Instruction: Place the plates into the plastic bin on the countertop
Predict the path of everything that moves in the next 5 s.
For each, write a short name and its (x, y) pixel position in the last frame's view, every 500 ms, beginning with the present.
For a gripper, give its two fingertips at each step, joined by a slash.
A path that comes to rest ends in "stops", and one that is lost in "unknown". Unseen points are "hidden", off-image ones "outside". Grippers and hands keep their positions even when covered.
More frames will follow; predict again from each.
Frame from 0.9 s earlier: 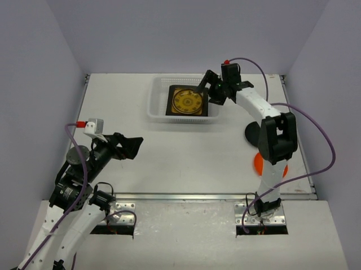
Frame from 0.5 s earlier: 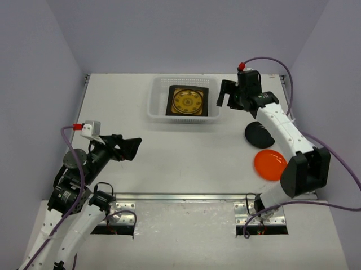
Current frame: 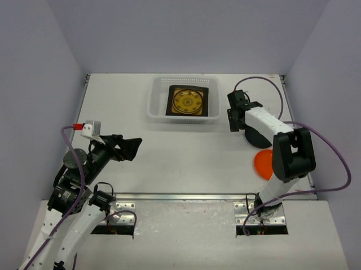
black round plate: (260, 134) (260, 134) (262, 133) (261, 130) (231, 109) (191, 95) (188, 101) stops
robot's right gripper: (240, 129)/(259, 126) (243, 131)/(255, 128) (251, 132)/(251, 132) (251, 126)/(251, 126) (223, 110)/(223, 110) (181, 105)/(181, 105) (178, 108)/(186, 92) (230, 109)/(252, 107) (252, 152)/(270, 153) (252, 157)/(261, 158) (257, 160)/(257, 160)

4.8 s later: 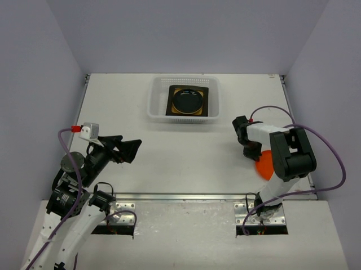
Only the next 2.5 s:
orange round plate: (271, 165) (258, 156) (232, 124) (191, 100) (187, 100) (187, 100)
robot's left gripper: (124, 135)/(141, 140) (124, 135)/(141, 140) (124, 135)/(141, 139) (122, 134)/(140, 138) (123, 134)/(141, 138) (119, 132)/(139, 133)
robot's right gripper: (258, 160)/(258, 160) (247, 148)/(247, 148) (215, 109)/(215, 109) (183, 102)/(183, 102) (176, 109)/(184, 93) (214, 116)/(233, 107)

